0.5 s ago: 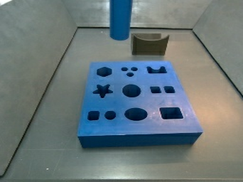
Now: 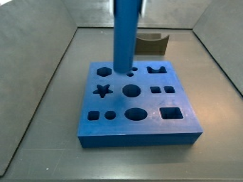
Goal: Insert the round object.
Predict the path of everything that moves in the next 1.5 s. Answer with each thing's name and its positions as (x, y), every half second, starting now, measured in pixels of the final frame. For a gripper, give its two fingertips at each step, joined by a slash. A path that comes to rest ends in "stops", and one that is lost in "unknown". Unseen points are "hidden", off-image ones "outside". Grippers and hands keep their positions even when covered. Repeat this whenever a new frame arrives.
blue cylindrical peg: (125, 32) (134, 39) (136, 51) (136, 61)
robot gripper: (112, 15)/(142, 17) (121, 25)/(151, 26) (124, 39)/(152, 40) (125, 50)/(152, 51)

